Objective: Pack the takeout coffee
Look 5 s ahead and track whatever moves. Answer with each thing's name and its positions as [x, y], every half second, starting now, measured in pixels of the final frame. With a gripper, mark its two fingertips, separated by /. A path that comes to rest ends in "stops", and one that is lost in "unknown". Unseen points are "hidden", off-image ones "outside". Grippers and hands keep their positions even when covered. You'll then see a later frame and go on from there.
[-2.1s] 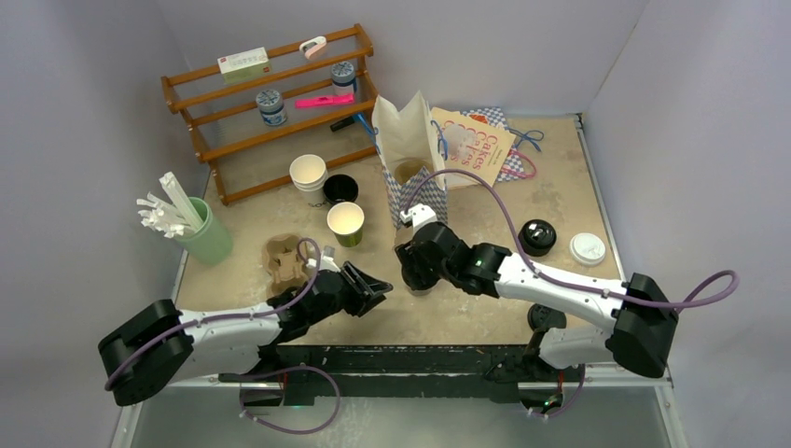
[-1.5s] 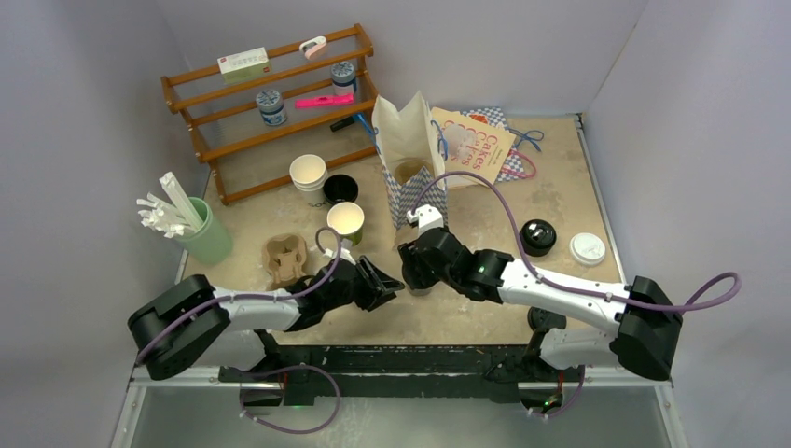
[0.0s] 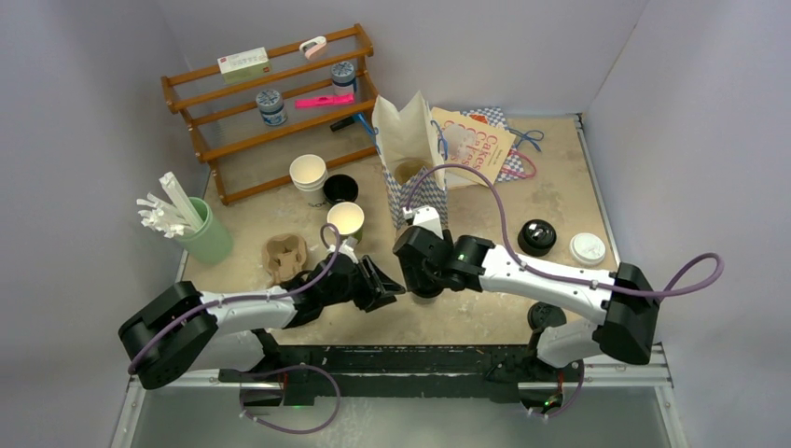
robot's left gripper: [396, 297]/[404, 289] [395, 297]/[403, 290] [401, 291]/[409, 284] [401, 292]/[409, 286] [403, 292]/[411, 286] [405, 296]/[413, 291] [409, 296]/[417, 291] [408, 295]/[417, 289] [408, 306]/[418, 299] [417, 314]/[429, 303] [417, 308]/[427, 296]

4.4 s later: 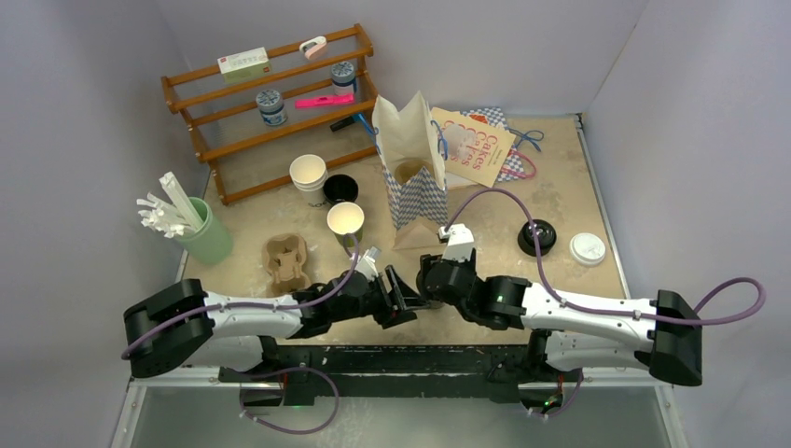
coffee cup with black lid: [433, 291] [433, 291] [433, 291] [433, 291] [433, 291] [433, 291] [433, 291] [433, 291] [432, 291] [428, 290] [416, 295]
robot's left gripper: [417, 313]/[429, 303] [416, 308]/[426, 296] [421, 306]/[427, 298] [418, 305]/[423, 298] [421, 305]/[425, 299] [422, 305]/[425, 299] [423, 308]/[430, 300] [423, 309]/[431, 301] [421, 311]/[431, 302] [414, 310]/[425, 301] [401, 311]/[416, 303]
robot's right gripper: [421, 279]/[448, 274] [420, 283]/[447, 278] [420, 285]/[448, 280] [420, 287]/[447, 281] [421, 288]/[449, 284] [420, 288]/[448, 284] [421, 288]/[448, 284] [422, 288]/[449, 285] [423, 288]/[450, 286] [415, 281]/[440, 280] [409, 282]/[429, 282]

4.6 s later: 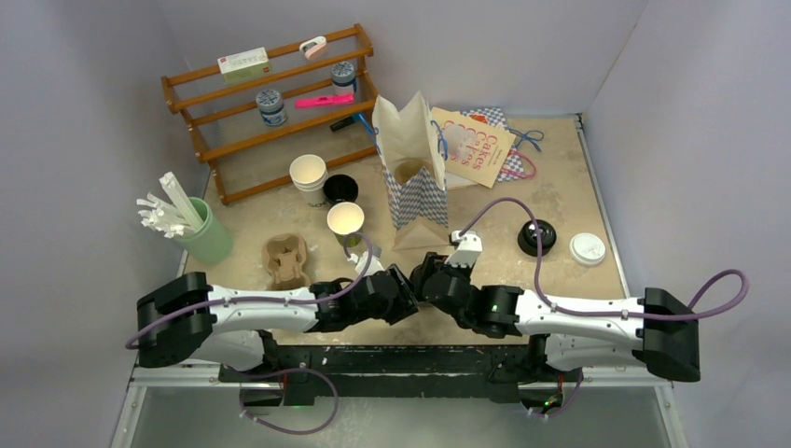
coffee cup with black lid: [428, 290] [412, 297] [397, 304] stops
robot's left gripper: [414, 309]/[426, 301] [392, 315]/[409, 307] [381, 319]/[397, 312] [369, 308]/[384, 302] [361, 293]/[373, 287] [364, 286]/[376, 282] [373, 278]/[384, 276] [369, 274]/[392, 278] [387, 273]/[407, 303] [391, 279]/[404, 313] [392, 280]/[408, 313]
robot's right gripper: [415, 278]/[438, 278] [408, 288]/[421, 288] [397, 297]/[410, 295] [398, 300]/[414, 296] [402, 292]/[422, 286] [396, 292]/[417, 284] [404, 291]/[420, 285] [414, 299]/[429, 295] [431, 288]/[452, 287] [435, 291]/[456, 289] [438, 292]/[459, 290]

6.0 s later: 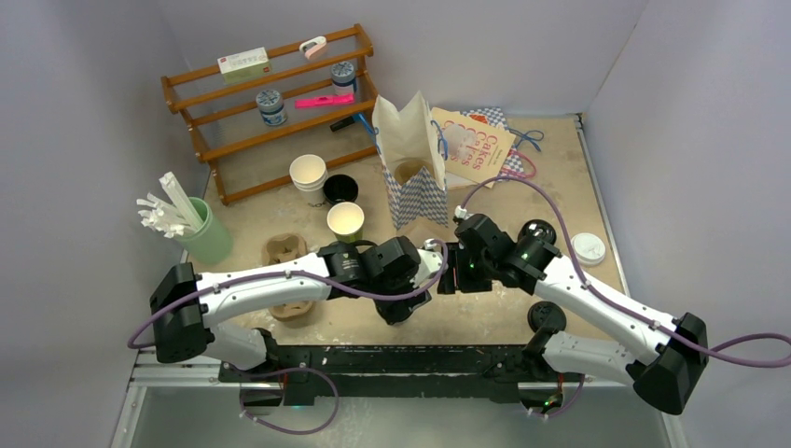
robot's right gripper: [439, 289]/[460, 288] [425, 289]/[437, 288] [408, 289]/[416, 289] [408, 294]/[414, 294] [408, 294]/[412, 293] [407, 293]/[411, 293] [408, 294]/[415, 295] [410, 291]/[414, 292] [409, 292]/[412, 293] [410, 293]/[413, 294] [411, 296]/[417, 301]

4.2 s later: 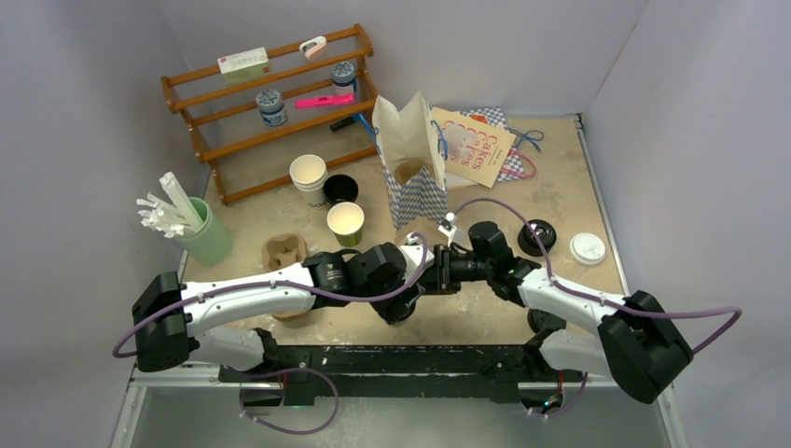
robot's right gripper: [410, 292]/[413, 293] [410, 294]/[414, 296] [412, 295]/[418, 301] [414, 289]/[418, 292] [411, 286]/[415, 289] [411, 287]/[414, 289] [411, 290]/[415, 292] [412, 291]/[414, 292] [413, 293]/[416, 294] [417, 300]/[422, 301] [416, 308]/[422, 308]

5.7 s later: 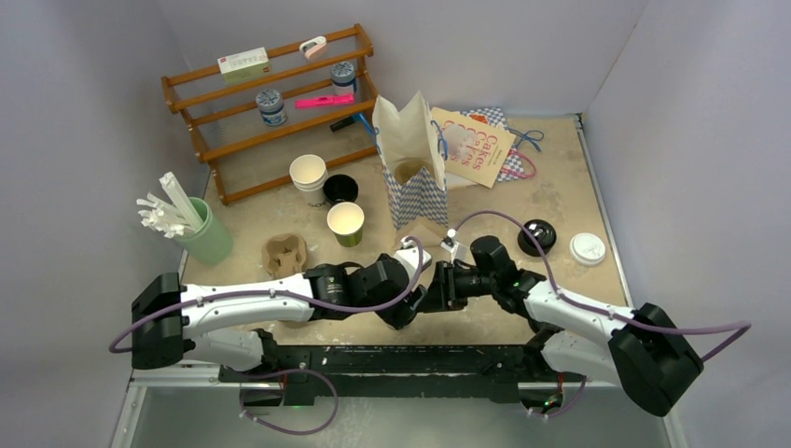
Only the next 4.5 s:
robot's right gripper: [415, 312]/[422, 312] [415, 319]/[424, 319] [415, 321]/[425, 321] [424, 314]/[438, 313] [431, 306]/[447, 307] [434, 304]/[451, 304] [433, 303]/[449, 301] [432, 310]/[448, 306] stops

